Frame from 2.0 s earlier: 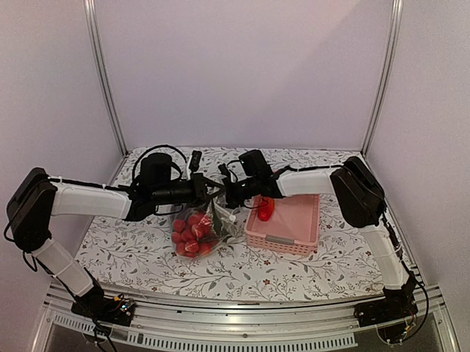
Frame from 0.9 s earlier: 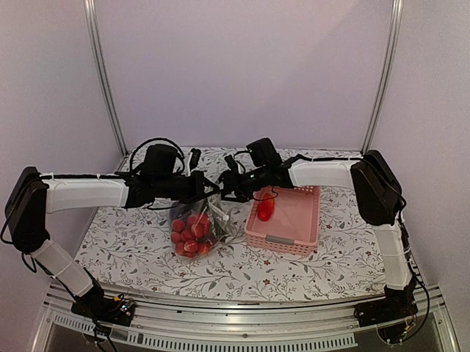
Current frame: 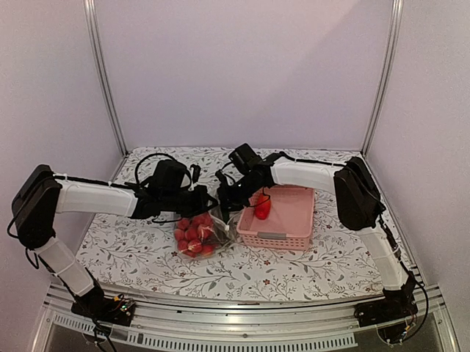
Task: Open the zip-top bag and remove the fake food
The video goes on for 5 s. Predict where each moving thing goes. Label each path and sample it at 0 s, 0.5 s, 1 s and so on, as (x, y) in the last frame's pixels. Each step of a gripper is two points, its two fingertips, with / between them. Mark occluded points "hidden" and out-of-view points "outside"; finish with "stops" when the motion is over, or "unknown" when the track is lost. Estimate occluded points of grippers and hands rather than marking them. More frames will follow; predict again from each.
pink plastic basket: (279, 212) (286, 212) (295, 212) stops
red-orange oblong pepper: (262, 206) (265, 207) (270, 209) stops
green cucumber: (222, 221) (224, 221) (226, 222) (226, 222) (228, 223) (228, 222) (229, 202) (252, 162) (287, 191) (292, 210) (287, 215)
robot's right gripper: (212, 211)/(219, 212) (217, 214)/(229, 214) (228, 216)/(238, 216) (223, 215)/(234, 216) (222, 220)/(233, 221) (225, 214)/(232, 216) (226, 189)/(233, 191) (253, 147)/(258, 150) (289, 176)/(296, 176) (287, 198)/(295, 198) (279, 179)/(292, 181)

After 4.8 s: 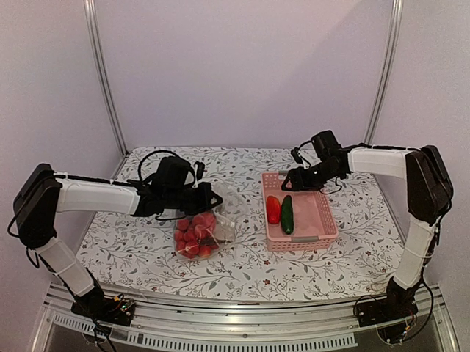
clear zip-top bag: (208, 222) (205, 222) (203, 222) (204, 226) (204, 229) (202, 232) (198, 235) (197, 236) (193, 238) stops
green avocado: (213, 209) (213, 209) (214, 208) (217, 210) (219, 211) (218, 213) (216, 216) (216, 220) stops
bunch of small red fruits: (194, 236) (190, 238) (187, 239) (192, 242) (193, 244) (190, 247) (185, 250) (181, 252) stops
round red tomato: (206, 221) (204, 223) (202, 225) (212, 231) (217, 234) (208, 235) (199, 236) (194, 237) stops
dark purple eggplant: hidden hidden (184, 219) (190, 221) (192, 222) (188, 224) (183, 227) (178, 228) stops
robot's left gripper: (221, 201)/(221, 201) (222, 194)/(222, 194) (219, 194)/(219, 194) (215, 192)/(215, 192) (213, 196)/(213, 196) (212, 201)/(212, 201) stops
robot's right gripper: (283, 188)/(297, 188) (256, 173)/(264, 175) (226, 203)/(232, 200) (214, 215)/(219, 204) (211, 218)/(221, 199) (214, 216)/(223, 201) (210, 221)/(217, 208) (216, 228)/(222, 215) (207, 227)/(216, 209) (208, 230)/(212, 220) (210, 223)/(214, 208)

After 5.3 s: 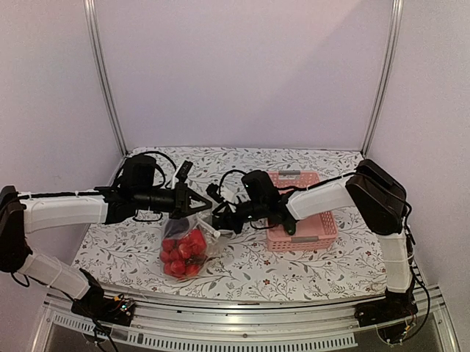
clear zip-top bag: (192, 238) (192, 241) (193, 240) (198, 233) (198, 232) (198, 230) (198, 230) (198, 230) (198, 231) (198, 234) (197, 242)
green avocado: (216, 221) (216, 223) (218, 223) (223, 222) (226, 211) (253, 180) (301, 177) (302, 197) stops
robot's left gripper: (211, 205)/(211, 205) (213, 209)/(213, 209) (212, 209)/(212, 209) (209, 209)/(209, 209) (208, 210)/(208, 210) (207, 210)/(207, 210) (210, 207)/(210, 207) (211, 207)/(211, 207) (217, 203)/(217, 203) (219, 206)/(219, 206) (182, 209)/(192, 200)
robot's right gripper: (207, 229)/(214, 214) (208, 234)/(215, 221) (211, 227)/(216, 217) (225, 234)/(230, 224) (231, 216)/(237, 208) (260, 183)/(267, 178) (299, 183)/(309, 182) (294, 184)/(308, 182) (250, 188)/(257, 182) (218, 220)/(221, 215) (219, 250)/(221, 238)

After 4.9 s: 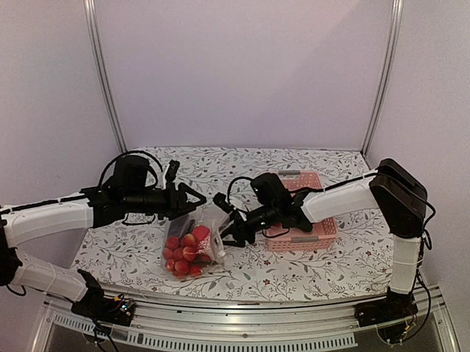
clear zip-top bag: (195, 241) (201, 244) (204, 241) (208, 238) (206, 237) (205, 236) (204, 234) (201, 230) (197, 228) stops
bunch of small red fruits: (184, 255) (185, 256) (187, 251) (192, 245) (191, 243) (192, 241) (195, 239) (203, 234) (219, 224) (239, 199) (277, 165)
round red tomato: (201, 235) (203, 236) (207, 233) (211, 235) (210, 232) (212, 229) (214, 225) (214, 221) (205, 219) stops
dark purple eggplant: (180, 230) (182, 229) (186, 225) (193, 220) (193, 218) (193, 217) (193, 216) (190, 215) (182, 217) (179, 214) (178, 211)
robot's left gripper: (197, 207)/(206, 200) (163, 248)/(176, 237) (169, 268)/(185, 256) (177, 255)/(189, 245) (173, 245)/(186, 234) (156, 236)/(170, 223) (174, 233)/(174, 233) (161, 228)/(161, 228) (155, 228)/(155, 228) stops
robot's right gripper: (216, 243)/(219, 232) (223, 256)/(224, 241) (222, 258)/(223, 244) (215, 263)/(218, 249) (218, 252)/(218, 250) (219, 250)/(220, 248) (221, 247)/(222, 245) (225, 239)/(226, 238) (239, 229)/(240, 227) (262, 203)/(263, 202) (296, 173)/(297, 172)

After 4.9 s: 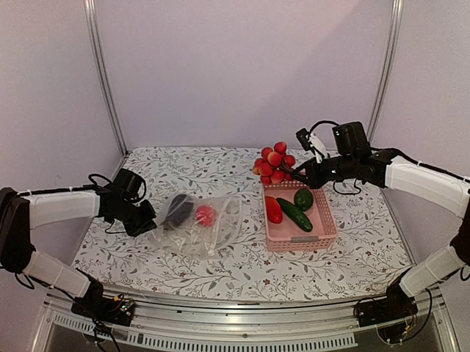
green avocado: (303, 199) (305, 200) (309, 202) stops
bunch of small red fruits: (274, 164) (286, 176) (282, 191) stops
round red tomato: (205, 216) (202, 216) (205, 215) (207, 214) (206, 215) (205, 216) (204, 215) (205, 214) (208, 216) (210, 218) (220, 215)
dark purple eggplant: (178, 211) (178, 210) (179, 210) (180, 210) (180, 211) (179, 212) (180, 211) (180, 210) (180, 221) (181, 226) (179, 227)
robot's left gripper: (155, 226)/(155, 226) (157, 225)/(157, 225) (159, 225)/(159, 225) (160, 224)/(160, 224) (159, 226)/(159, 226) (159, 227)/(164, 223) (153, 199)/(171, 185) (166, 202)/(181, 194) (182, 205)/(187, 203) (188, 210)/(188, 210) (181, 208)/(181, 208)
robot's right gripper: (292, 175)/(293, 174) (300, 192)/(301, 192) (294, 199)/(302, 197) (274, 197)/(280, 193) (238, 220)/(241, 217) (221, 228)/(226, 222) (216, 226)/(223, 217) (212, 226)/(220, 216) (208, 225)/(217, 214) (208, 224)/(215, 215) (218, 221)/(224, 212)

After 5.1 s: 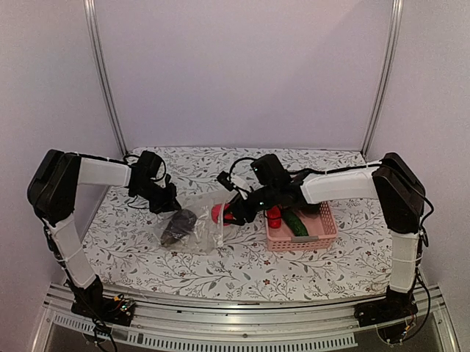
clear zip-top bag: (197, 223) (196, 223) (197, 223) (197, 223) (197, 223) (196, 223) (195, 225) (195, 226) (199, 231) (203, 236) (206, 241)
round red tomato: (222, 214) (252, 209) (292, 204) (292, 227) stops
dark purple eggplant: (178, 227) (178, 227) (178, 227) (178, 227) (178, 227) (178, 227) (178, 227) (178, 227) (183, 230) (190, 238) (193, 238)
robot's left gripper: (180, 208)/(180, 208) (179, 209)/(179, 209) (179, 209)/(179, 209) (179, 209)/(179, 209) (179, 209)/(179, 209) (180, 209)/(180, 209) (181, 206)/(181, 206) (182, 207)/(182, 207) (193, 214)/(193, 214) (208, 224)/(208, 224) (214, 227)/(214, 227)
robot's right gripper: (219, 220)/(226, 210) (250, 210)/(258, 201) (290, 206)/(300, 199) (288, 216)/(302, 207) (282, 183)/(298, 170) (251, 206)/(255, 189) (230, 225)/(232, 214) (228, 237)/(230, 229) (213, 235)/(217, 220) (206, 246)/(210, 222) (206, 249)/(208, 230)

